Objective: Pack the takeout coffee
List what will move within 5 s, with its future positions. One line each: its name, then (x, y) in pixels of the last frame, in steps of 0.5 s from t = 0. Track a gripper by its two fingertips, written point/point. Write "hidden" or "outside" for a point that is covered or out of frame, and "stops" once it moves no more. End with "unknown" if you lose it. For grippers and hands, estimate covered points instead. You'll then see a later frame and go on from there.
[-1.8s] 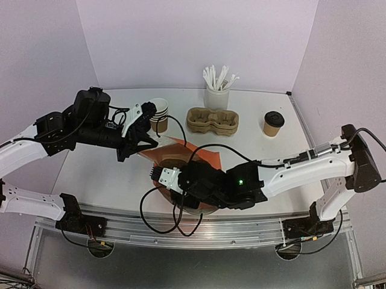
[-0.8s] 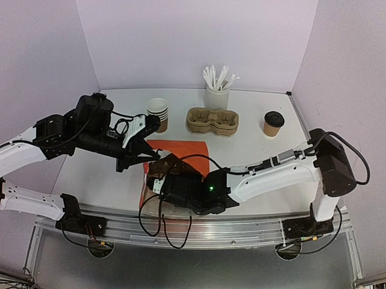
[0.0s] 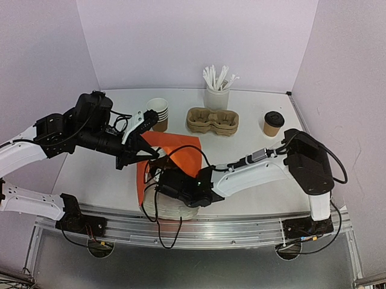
orange paper bag: (169, 173) (170, 175) (171, 172) (171, 167) (172, 165) (170, 167) (171, 167) (174, 167) (172, 157) (173, 158) (181, 161)
cardboard cup carrier: (167, 163) (167, 161) (167, 160) (168, 155) (169, 153) (169, 152) (169, 152) (170, 152) (171, 144) (172, 145) (181, 150)
left gripper: (158, 157)/(159, 155) (158, 156)/(159, 154) (156, 156)/(157, 154) (155, 150)/(156, 148) (156, 148)/(156, 146) (155, 149)/(156, 148) (157, 151)/(157, 149) (157, 152)/(157, 151) (155, 148)/(156, 146) stops
right gripper: (163, 166)/(165, 164) (162, 164)/(165, 163) (161, 162)/(164, 160) (163, 158)/(165, 156) (164, 156)/(167, 154) (163, 156)/(166, 155) (163, 155)/(165, 154) (164, 155)/(167, 153) (168, 149)/(171, 148) (170, 150)/(172, 149) (176, 157)/(178, 156)

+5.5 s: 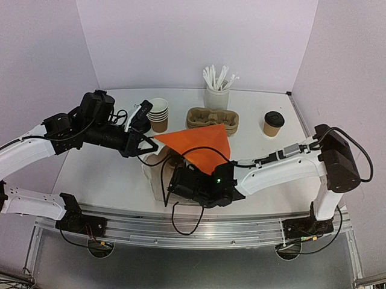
orange paper bag: (189, 164) (191, 165) (194, 166) (197, 161) (200, 157) (204, 156) (209, 154) (209, 154) (205, 156) (200, 157) (197, 157)
cardboard cup carrier: (189, 154) (191, 156) (193, 158) (199, 155) (204, 153) (205, 153) (205, 154) (203, 155) (199, 156) (195, 157) (194, 157)
left gripper: (157, 149)/(157, 148) (161, 151)/(161, 150) (164, 153)/(165, 151) (165, 151)/(166, 150) (166, 152)/(166, 150) (166, 152)/(167, 150) (167, 153)/(168, 151) (168, 154)/(168, 152) (166, 154)/(167, 152) (164, 154)/(165, 152) (163, 154)/(163, 152)
right gripper: (182, 164)/(184, 163) (185, 164)/(187, 163) (188, 164)/(190, 163) (193, 161)/(196, 159) (198, 158)/(201, 156) (200, 158)/(202, 156) (200, 159)/(203, 157) (199, 160)/(201, 158) (195, 160)/(197, 158) (190, 160)/(192, 158) (188, 161)/(190, 160)

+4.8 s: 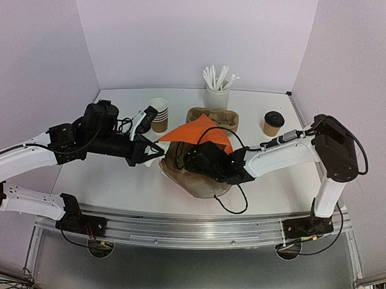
orange paper bag: (197, 157) (195, 157) (193, 156) (191, 150) (193, 144) (192, 145) (186, 144) (187, 144) (190, 146) (192, 149) (190, 154)
cardboard cup carrier: (194, 157) (194, 157) (193, 158) (193, 158) (192, 157) (189, 159) (184, 160) (183, 151) (186, 151) (188, 151) (189, 155)
left gripper: (163, 154)/(164, 152) (161, 154)/(162, 152) (159, 154)/(160, 153) (159, 153)/(160, 151) (159, 155)/(160, 153) (159, 151)/(160, 150) (156, 149)/(157, 147) (156, 144)/(157, 142) (157, 144)/(159, 143) (158, 141)/(159, 140) (158, 145)/(159, 143)
right gripper: (188, 161)/(190, 159) (189, 163)/(191, 161) (189, 164)/(192, 163) (189, 165)/(191, 163) (188, 163)/(190, 161) (185, 164)/(187, 162) (184, 163)/(186, 161) (184, 152)/(187, 150) (187, 150)/(189, 148) (188, 151)/(191, 149) (188, 155)/(192, 153)

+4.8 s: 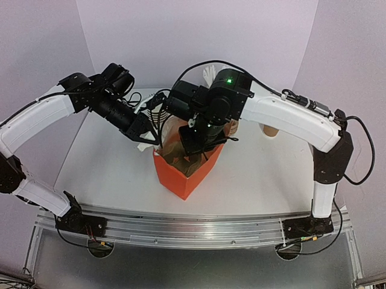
orange paper bag: (191, 152) (190, 156) (190, 157) (192, 156) (192, 154) (189, 169) (191, 169) (190, 168) (190, 155) (187, 156) (186, 156)
cardboard cup carrier: (189, 154) (190, 159) (191, 166) (193, 168) (191, 163) (198, 169) (199, 166) (200, 175) (197, 157) (195, 159) (194, 159)
left gripper: (157, 144)/(159, 143) (158, 146)/(159, 145) (158, 147)/(160, 145) (158, 147)/(160, 145) (156, 141)/(157, 140) (159, 144)/(161, 143) (169, 145)/(171, 144) (174, 147)/(176, 146) (166, 134)/(168, 133) stops
right gripper: (189, 154)/(191, 152) (186, 158)/(195, 153) (185, 155)/(196, 149) (183, 148)/(196, 143) (176, 115)/(179, 113) (211, 95)/(214, 92) (245, 112)/(251, 106) (271, 111)/(293, 114) (275, 105)/(292, 109) (267, 109)/(288, 115) (267, 112)/(287, 118)

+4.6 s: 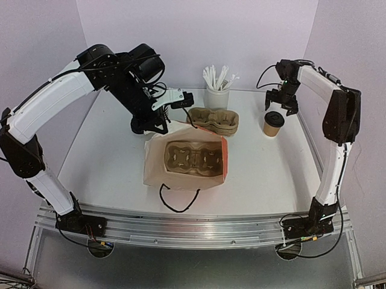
orange paper bag: (186, 156) (186, 156) (187, 155) (187, 155) (187, 155) (188, 154) (190, 153) (192, 152) (193, 153) stops
coffee cup with black lid: (273, 124) (274, 125) (275, 125) (275, 126) (275, 129) (264, 108) (242, 107) (217, 127) hidden hidden hidden
left gripper: (165, 133)/(166, 132) (165, 133)/(167, 132) (165, 133)/(167, 132) (165, 133)/(167, 132) (165, 133)/(167, 132) (165, 133)/(167, 132) (166, 134)/(168, 133) (167, 135)/(169, 134) (169, 137)/(171, 136) (170, 140)/(172, 139) (170, 144)/(172, 142)
right gripper: (266, 110)/(288, 116) (267, 113)/(287, 118) (269, 116)/(286, 120) (269, 117)/(286, 121) (269, 118)/(286, 121) (260, 96)/(275, 106) (242, 91)/(255, 105) (221, 108)/(233, 119) (211, 127)/(223, 137) (202, 148)/(214, 157) (196, 157)/(209, 167)

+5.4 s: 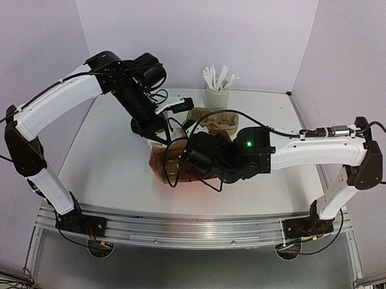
orange paper bag: (192, 154) (193, 156) (188, 154) (192, 158) (194, 163) (191, 162) (190, 160) (188, 159) (188, 158) (188, 157) (192, 155)
left gripper: (168, 144)/(170, 143) (165, 140)/(167, 139) (160, 137)/(162, 136) (164, 137)/(166, 136) (166, 147)/(168, 146) (164, 148)/(166, 147) (162, 147)/(164, 146) (161, 144)/(163, 143) stops
right gripper: (195, 158)/(208, 169) (194, 162)/(206, 173) (192, 165)/(203, 176) (192, 168)/(203, 178) (191, 170)/(204, 179) (189, 167)/(203, 174) (188, 163)/(203, 168) (187, 161)/(202, 165) (186, 160)/(203, 164) (184, 158)/(204, 162) (183, 151)/(204, 155)

